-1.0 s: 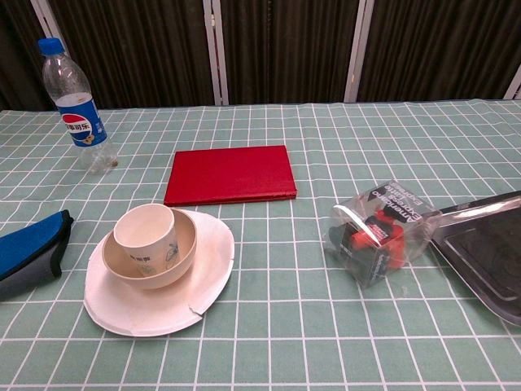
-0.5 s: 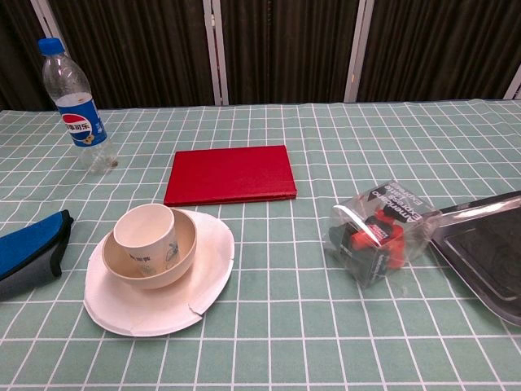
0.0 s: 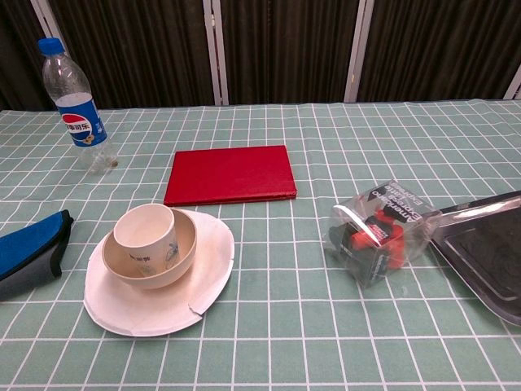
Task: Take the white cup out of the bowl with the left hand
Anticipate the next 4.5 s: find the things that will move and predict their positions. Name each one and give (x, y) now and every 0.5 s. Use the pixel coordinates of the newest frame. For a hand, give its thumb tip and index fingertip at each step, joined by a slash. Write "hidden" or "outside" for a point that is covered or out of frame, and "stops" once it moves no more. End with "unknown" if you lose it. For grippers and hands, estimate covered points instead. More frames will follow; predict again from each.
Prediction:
white paper cup: (149, 239) (149, 239) (154, 238) (157, 221) (123, 175) (52, 150) (78, 166) (86, 187) (85, 191) (85, 191)
left robot hand: outside (37, 230)/(54, 184) (106, 237)/(113, 212) (134, 229)/(138, 213) (99, 193)/(102, 182) (29, 168)/(30, 156) (59, 181)/(61, 169) (69, 206)/(81, 179) (50, 196)/(73, 133) outside

